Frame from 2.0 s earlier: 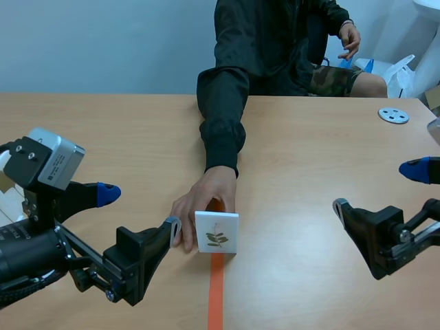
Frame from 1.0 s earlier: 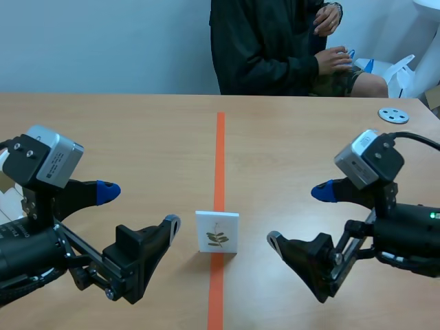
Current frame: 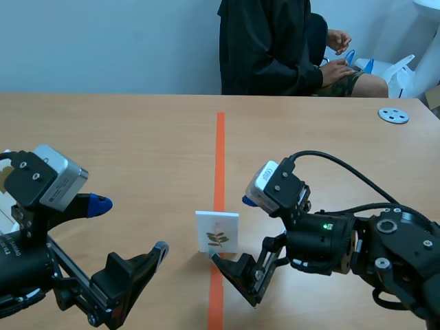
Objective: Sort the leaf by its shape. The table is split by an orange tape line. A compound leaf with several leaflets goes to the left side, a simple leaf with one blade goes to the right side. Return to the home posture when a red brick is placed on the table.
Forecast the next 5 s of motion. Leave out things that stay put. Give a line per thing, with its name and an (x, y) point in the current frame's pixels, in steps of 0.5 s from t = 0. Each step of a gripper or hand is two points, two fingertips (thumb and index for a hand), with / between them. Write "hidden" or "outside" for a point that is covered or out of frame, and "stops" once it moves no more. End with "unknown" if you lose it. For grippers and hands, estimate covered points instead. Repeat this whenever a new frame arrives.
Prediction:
small white card with green leaf sprig: (217, 232) (217, 232) (219, 230) (243, 207) (300, 155) (344, 153) (386, 164) (391, 169) (388, 173) (384, 177) (384, 177)
large white card with branched leaf: hidden hidden hidden hidden hidden hidden hidden hidden hidden (347, 13) (337, 15)
hand on the left: (346, 61)/(355, 71) (346, 61)/(355, 71) (346, 61)/(355, 71) (346, 61)/(355, 71) (346, 61)/(355, 71) (346, 61)/(355, 71) (346, 61)/(355, 70) (344, 55)/(353, 61) (341, 46)/(352, 51) (338, 38)/(350, 40) (323, 35)/(337, 38)
hand on the right: (338, 47)/(337, 54) (338, 47)/(337, 53) (338, 47)/(337, 53) (338, 47)/(337, 54) outside outside outside outside outside (355, 7)/(368, 2) (347, 10)/(359, 5)
robot's right gripper: (212, 254)/(244, 205) (210, 247)/(234, 210) (219, 238)/(228, 224) (224, 229)/(226, 226) (285, 160)/(288, 158) (385, 146)/(388, 146) (391, 154)/(394, 155) (391, 170)/(397, 171) (374, 160)/(407, 163) (367, 130)/(419, 126) (337, 149)/(389, 133)

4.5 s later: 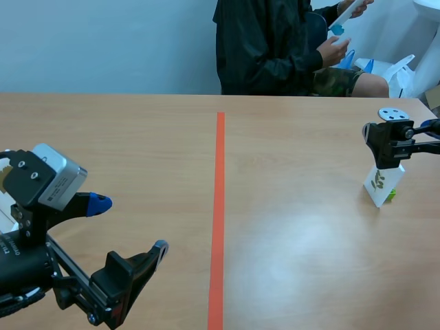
large white card with branched leaf: (347, 13) (337, 15) (327, 17) (318, 23) (277, 61) (206, 179) (221, 222) stops
hand on the left: (338, 38)/(350, 40) (323, 35)/(337, 38) (308, 32)/(324, 35) (304, 36)/(322, 44) (268, 76)/(277, 93) (210, 175)/(187, 202) (232, 223)/(187, 239) (314, 75)/(308, 87) (348, 53)/(353, 66) (350, 55)/(355, 68) (350, 56)/(354, 69)
hand on the right: (355, 7)/(368, 2) (347, 10)/(359, 5) (339, 13)/(349, 8) (347, 10)/(361, 10) (356, 8)/(373, 13) (365, 12)/(382, 18) (373, 16)/(389, 19) (331, 25)/(335, 36) (319, 16)/(320, 31) stops
robot's right gripper: (367, 130)/(419, 126) (337, 149)/(389, 133) (297, 198)/(346, 181) (274, 216)/(323, 192) (234, 247)/(286, 210) (236, 247)/(289, 209) (236, 247)/(289, 209) (236, 247)/(289, 209) (246, 250)/(296, 208) (252, 237)/(292, 198) (226, 246)/(260, 203)

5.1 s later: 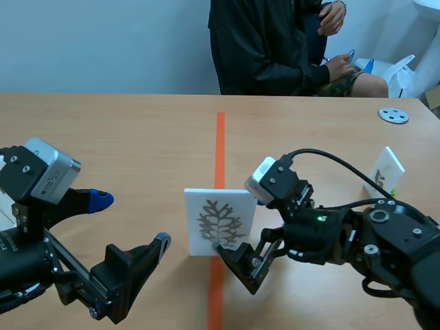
large white card with branched leaf: (221, 222) (222, 218) (236, 197) (271, 150) (341, 140) (377, 150) (386, 169) (390, 181) (386, 184) stops
red and green toy brick stack: hidden hidden hidden hidden hidden hidden hidden hidden (354, 42) (337, 37) (324, 51)
hand on the left: (350, 56)/(354, 69) (350, 56)/(354, 69) (350, 56)/(354, 69) (350, 56)/(354, 69) (350, 56)/(354, 69) (352, 56)/(356, 69) (355, 57)/(359, 68) (357, 57)/(360, 68) (352, 55)/(355, 66) (337, 51)/(337, 57) (326, 46)/(332, 47)
hand on the right: (320, 15)/(320, 30) (321, 16)/(320, 31) (321, 16)/(321, 31) (322, 16)/(321, 32) (322, 16)/(321, 32) outside outside outside (347, 39)/(358, 38) (334, 27)/(352, 28) (318, 39)/(336, 44)
robot's left gripper: (109, 201)/(161, 233) (109, 201)/(161, 233) (109, 201)/(161, 233) (109, 201)/(161, 233) (109, 201)/(161, 233) (109, 201)/(161, 233) (109, 201)/(161, 233) (109, 201)/(161, 233) (109, 201)/(161, 233) (101, 198)/(153, 229) (86, 201)/(138, 234)
robot's right gripper: (217, 247)/(250, 203) (215, 234)/(231, 212) (227, 219)/(229, 216) (256, 162)/(258, 160) (340, 150)/(342, 149) (378, 162)/(381, 161) (380, 174)/(383, 174) (381, 184)/(390, 184) (365, 163)/(403, 163) (346, 152)/(405, 134) (334, 188)/(396, 161)

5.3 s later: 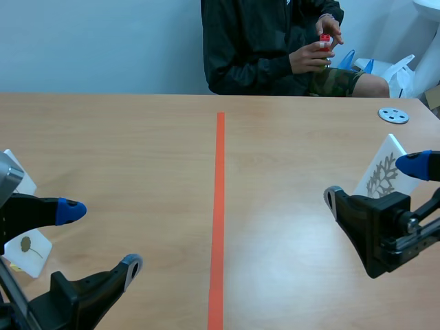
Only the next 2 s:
red and green toy brick stack: (324, 51) (299, 55) (259, 114) (218, 216) (214, 243)
hand on the left: (323, 43)/(331, 45) (292, 46)/(300, 44) (257, 97)/(248, 98) (230, 190)/(192, 210) (228, 220)/(186, 256)
hand on the right: (320, 33)/(342, 42) (324, 29)/(339, 47) (329, 33)/(338, 54) (342, 39)/(348, 57) (354, 36)/(360, 53)
robot's left gripper: (81, 212)/(132, 254) (80, 210)/(131, 250) (80, 203)/(132, 243) stops
robot's right gripper: (330, 197)/(395, 168) (330, 199)/(395, 169) (315, 208)/(378, 177) (307, 212)/(369, 180) (307, 212)/(369, 180)

